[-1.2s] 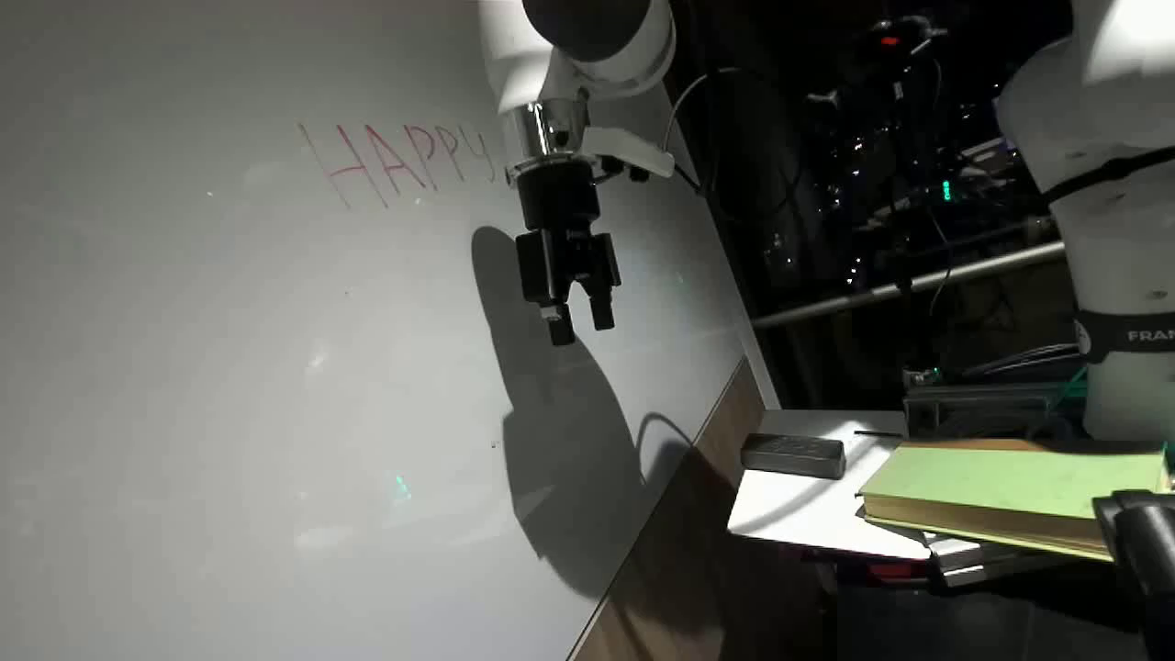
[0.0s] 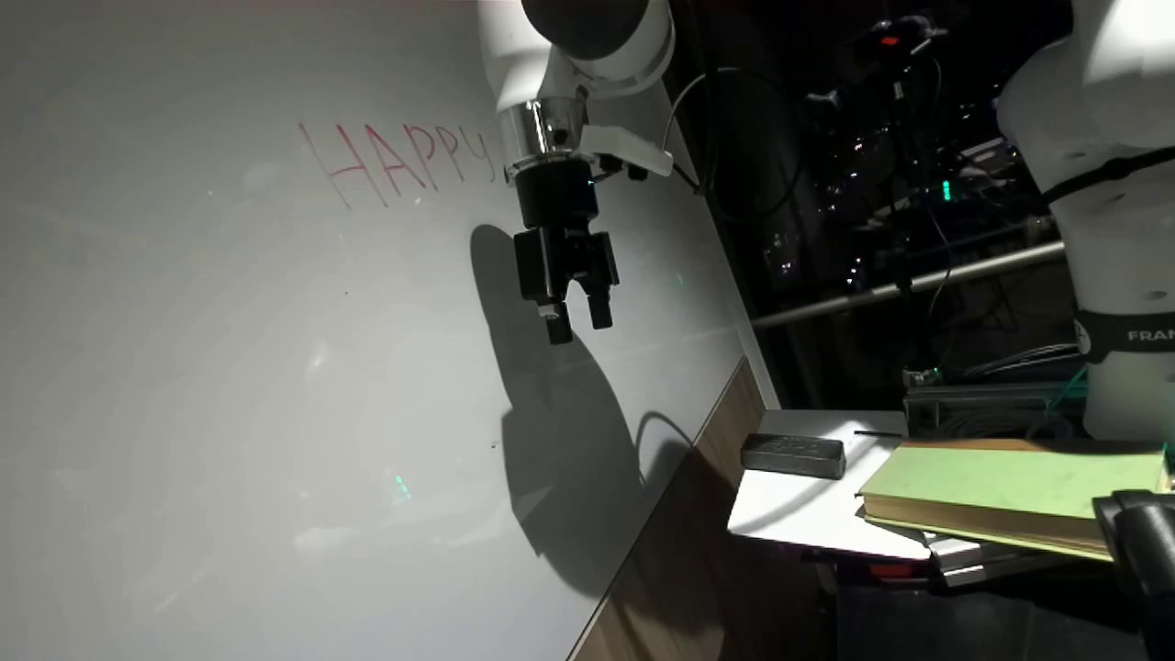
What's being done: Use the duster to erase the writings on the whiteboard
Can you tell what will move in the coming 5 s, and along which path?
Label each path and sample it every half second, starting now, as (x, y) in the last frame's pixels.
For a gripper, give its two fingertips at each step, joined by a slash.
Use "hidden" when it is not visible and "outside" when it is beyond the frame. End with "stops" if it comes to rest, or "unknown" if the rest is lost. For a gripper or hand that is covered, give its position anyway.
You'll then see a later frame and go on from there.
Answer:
gripper: (602, 327)/(565, 342) (602, 327)/(565, 342) (602, 327)/(565, 342) (602, 327)/(565, 342) (602, 327)/(565, 342) (602, 327)/(565, 342) (602, 327)/(565, 342) (610, 329)/(575, 345) (651, 341)/(626, 364) (718, 369)/(699, 396) (740, 377)/(722, 406)

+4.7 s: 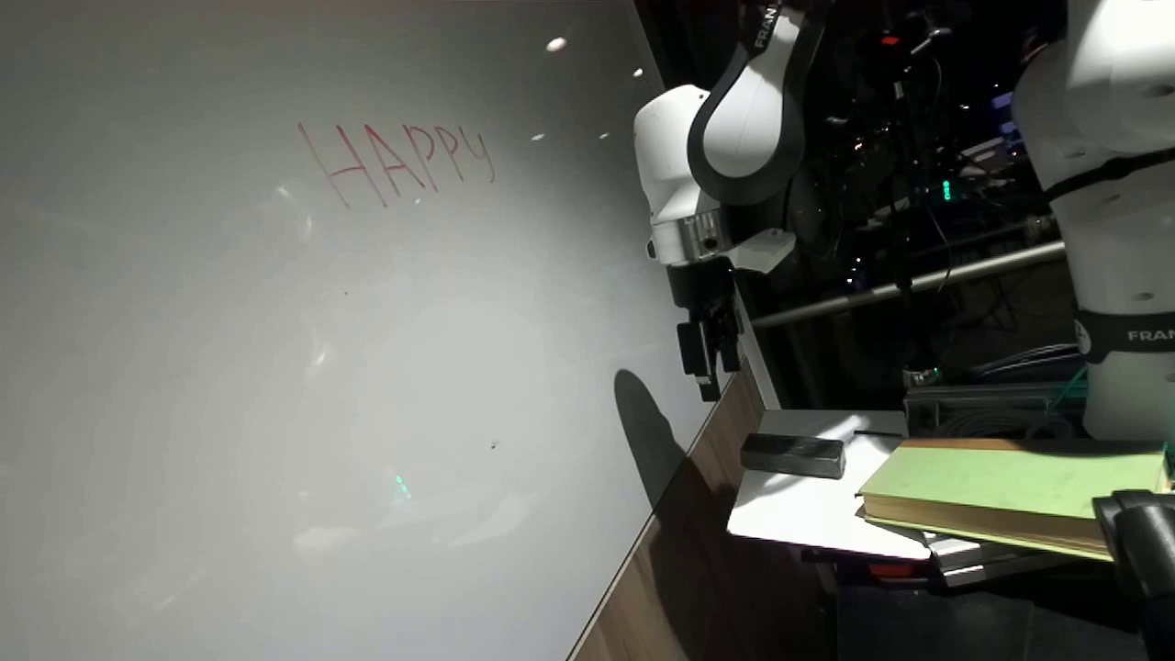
black duster: (793, 455) (793, 455) (793, 455) (793, 455) (793, 455) (793, 455) (791, 455) (740, 429) (635, 351) (556, 257) (522, 201)
gripper: (730, 371)/(712, 398) (745, 382)/(728, 411) (756, 386)/(740, 415) (758, 390)/(745, 420) (767, 415)/(758, 448) (772, 423)/(763, 456) (771, 442)/(767, 462) (733, 424)/(727, 443) (625, 339)/(609, 351) (549, 255)/(528, 260) (507, 142)/(482, 139)

